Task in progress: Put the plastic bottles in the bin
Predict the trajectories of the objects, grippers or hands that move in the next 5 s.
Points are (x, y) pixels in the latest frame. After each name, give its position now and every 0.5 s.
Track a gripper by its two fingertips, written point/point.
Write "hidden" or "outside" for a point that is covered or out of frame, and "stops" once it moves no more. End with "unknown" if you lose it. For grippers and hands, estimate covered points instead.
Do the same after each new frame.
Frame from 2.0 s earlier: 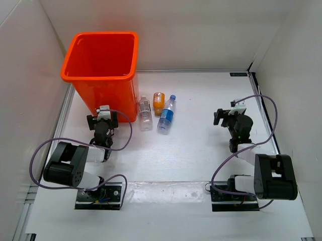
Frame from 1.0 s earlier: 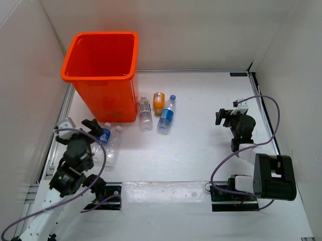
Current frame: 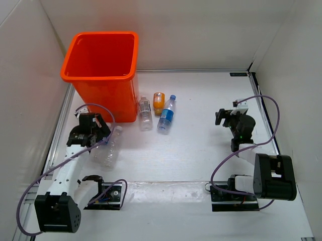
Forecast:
blue-label bottle with white cap: (101, 143) (101, 143) (103, 141) (99, 134) (78, 91) (92, 37) (111, 77) hidden hidden hidden hidden
clear unlabelled bottle: (113, 147) (115, 148) (125, 142) (128, 135) stops
robot's left gripper: (91, 140)/(107, 131) (90, 145)/(105, 136) (97, 139)/(104, 135) (95, 131)/(102, 127) (66, 89)/(75, 84) (88, 36)/(95, 30) (81, 67)/(98, 55) (92, 121)/(108, 113) (103, 141)/(117, 131) (109, 148)/(118, 133) (119, 143)/(124, 127)

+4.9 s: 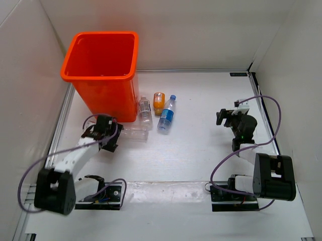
clear unlabelled bottle: (128, 133) (130, 137) (129, 137) (93, 92) (82, 62) (94, 72) (98, 73) stops
robot's left gripper: (117, 145)/(122, 129) (124, 137)/(128, 122) (125, 139)/(127, 130) (86, 97)/(92, 88) (67, 43)/(80, 30) (87, 74)/(104, 63) (123, 76)/(143, 84) (104, 114)/(125, 117) (72, 131)/(95, 130) (67, 134)/(90, 130) (61, 137)/(84, 131)
robot's right gripper: (218, 112)/(233, 111) (218, 112)/(233, 111) (218, 112)/(233, 111) (218, 112)/(233, 111) (218, 112)/(233, 111) (218, 112)/(233, 111) (218, 112)/(233, 111) (213, 109)/(228, 106) (186, 96)/(195, 100) (167, 111)/(177, 117) (161, 115)/(171, 120)

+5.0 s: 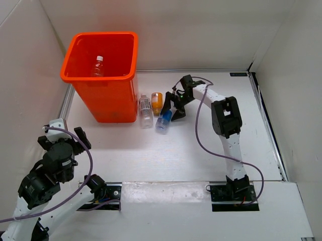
blue-label bottle with blue cap: (166, 114) (168, 114) (173, 100) (175, 39) (119, 55) (115, 70) (116, 72) stops
small orange bottle: (157, 103) (157, 103) (160, 104) (164, 104) (163, 104) (160, 104) (160, 104) (163, 104) (163, 104) (161, 104) (160, 104)
robot's left gripper: (61, 137)/(84, 131) (61, 137)/(84, 131) (60, 138)/(83, 132) (58, 139)/(80, 133) stops
robot's right gripper: (161, 115)/(171, 120) (163, 115)/(169, 120) (172, 110)/(176, 116) (168, 48)/(172, 45) (110, 63)/(119, 50) (131, 40)/(148, 27) (181, 61)/(193, 63) (166, 89)/(177, 92) (162, 98)/(173, 100) (157, 98)/(169, 100) (154, 101)/(165, 104)

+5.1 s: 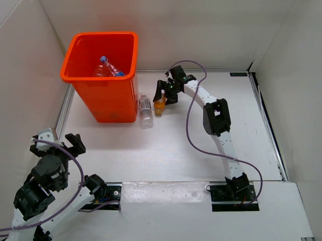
small orange bottle: (159, 104) (162, 102) (172, 86) (173, 54) (146, 49) (132, 50) (124, 51) hidden hidden hidden hidden
robot's right gripper: (154, 101)/(165, 104) (157, 100)/(164, 104) (172, 84)/(176, 90) (171, 50)/(176, 54) (142, 47)/(152, 41) (127, 53)/(136, 45) (117, 59)/(130, 45) (128, 52)/(142, 41) (177, 60)/(188, 64) (150, 99)/(161, 101) (146, 114)/(159, 114)

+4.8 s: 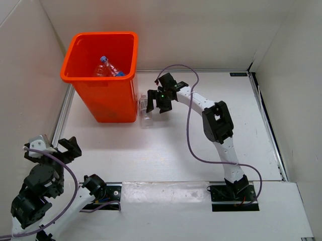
clear bottle with white and dark label: (145, 110) (144, 111) (146, 110) (156, 102) (190, 64) (170, 36) (128, 32) (113, 65) (107, 77) stops
robot's right gripper: (147, 112)/(159, 113) (142, 114)/(155, 113) (142, 117)/(154, 115) (148, 118)/(156, 118) (184, 72)/(190, 77) (164, 48)/(171, 48) (126, 50)/(136, 42) (107, 65)/(120, 51) (128, 36)/(148, 26) (202, 80)/(220, 71) (206, 123)/(219, 113)

